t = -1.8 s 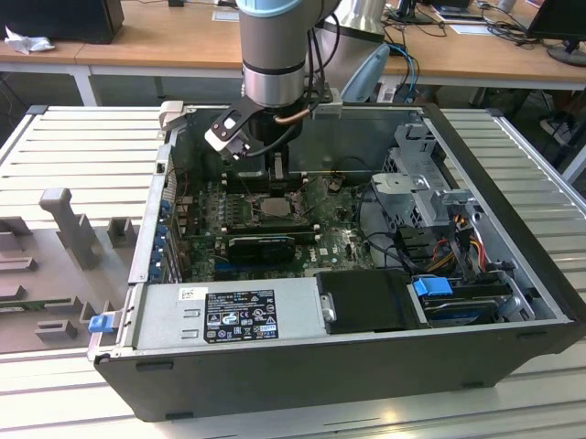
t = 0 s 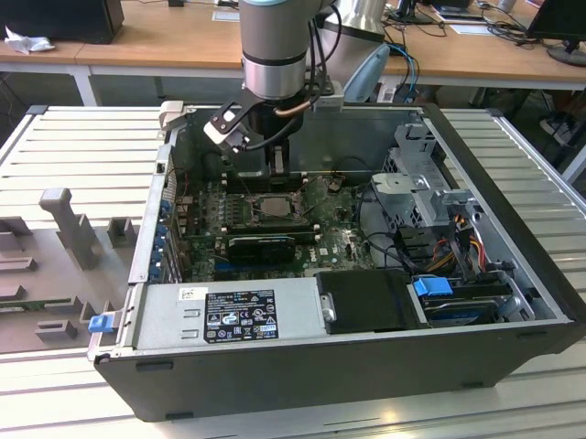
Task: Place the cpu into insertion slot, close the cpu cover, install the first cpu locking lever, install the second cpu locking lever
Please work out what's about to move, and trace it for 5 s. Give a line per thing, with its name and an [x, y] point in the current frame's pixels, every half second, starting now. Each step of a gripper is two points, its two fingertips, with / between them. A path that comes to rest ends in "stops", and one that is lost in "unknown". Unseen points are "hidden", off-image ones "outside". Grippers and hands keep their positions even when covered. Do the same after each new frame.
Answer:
gripper: [277, 191]/[277, 191] [277, 190]/[277, 190] [277, 189]/[277, 189] [277, 188]/[277, 188] [280, 188]/[280, 187] [281, 187]/[281, 187] [281, 184]/[281, 183] [282, 181]/[281, 181] stops

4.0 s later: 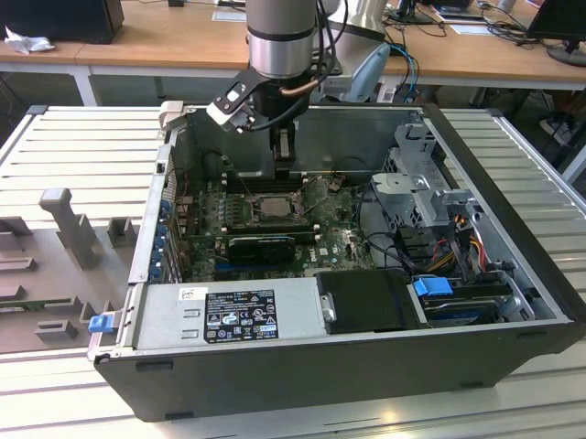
gripper: [282, 179]/[282, 179] [282, 178]/[282, 178] [282, 177]/[282, 177] [282, 176]/[282, 176] [282, 175]/[282, 175] [282, 175]/[282, 175] [283, 175]/[283, 175] [285, 175]/[285, 175] [287, 175]/[287, 175] [291, 175]/[291, 175] [297, 175]/[297, 175]

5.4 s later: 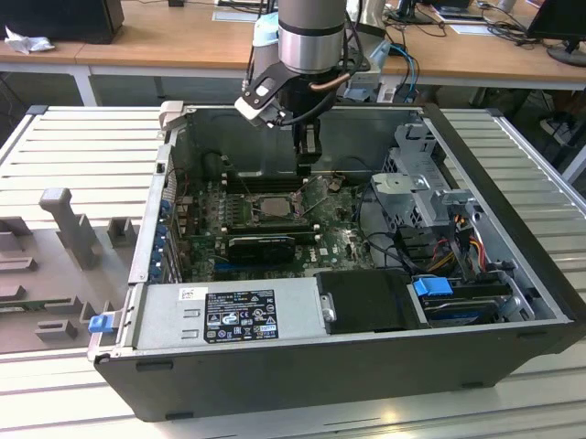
gripper: [303, 175]/[303, 175] [305, 176]/[305, 176] [308, 177]/[308, 176] [308, 177]/[308, 176] [310, 177]/[310, 176] [314, 176]/[314, 176] [316, 176]/[316, 176] [318, 176]/[318, 176] stops

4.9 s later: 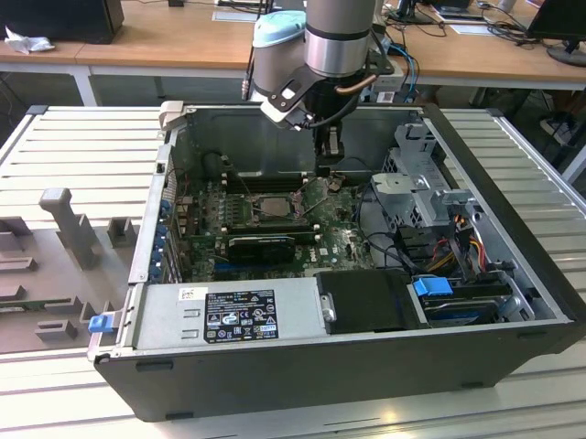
metal CPU socket cover: [312, 196] [312, 196] [312, 196] [312, 196] [312, 196] [312, 196] [312, 195] [310, 195] [306, 194] [303, 193] [301, 192]
gripper: [322, 176]/[322, 176] [322, 176]/[322, 176] [323, 176]/[323, 176] [324, 177]/[324, 176] [331, 178]/[331, 178] [333, 180]/[333, 180] [338, 186]/[338, 186] [331, 189]/[331, 189] [327, 189]/[327, 189] [323, 189]/[323, 189] [320, 190]/[320, 189]

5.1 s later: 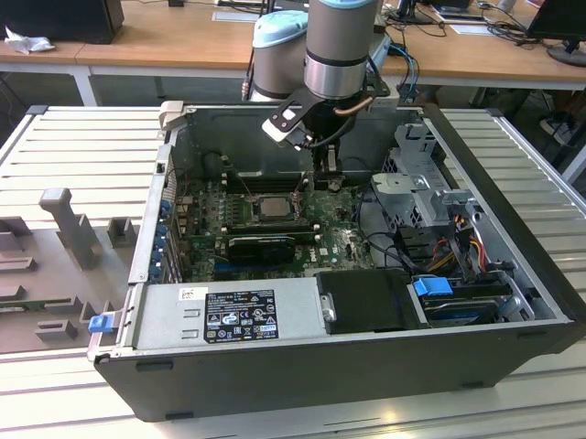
metal CPU socket cover: [300, 192] [300, 192] [299, 192] [298, 192] [298, 192] [297, 192] [297, 192] [296, 192] [296, 192] [292, 193] [284, 199]
gripper: [319, 190]/[319, 189] [317, 190]/[317, 189] [315, 190]/[315, 189] [314, 190]/[314, 189] [312, 190]/[312, 189] [311, 190]/[311, 190] [310, 190]/[310, 190] stops

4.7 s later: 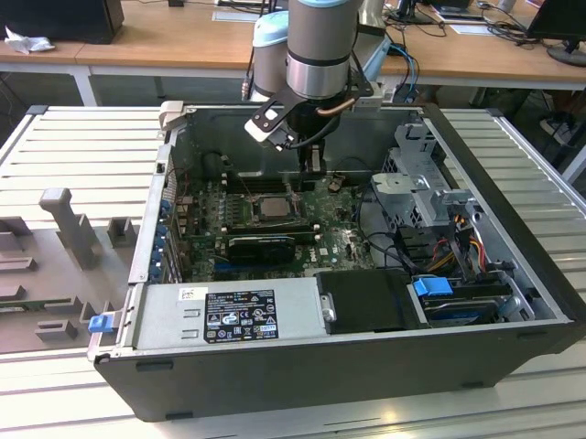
metal CPU socket cover: [290, 193] [280, 203] [276, 208] stops

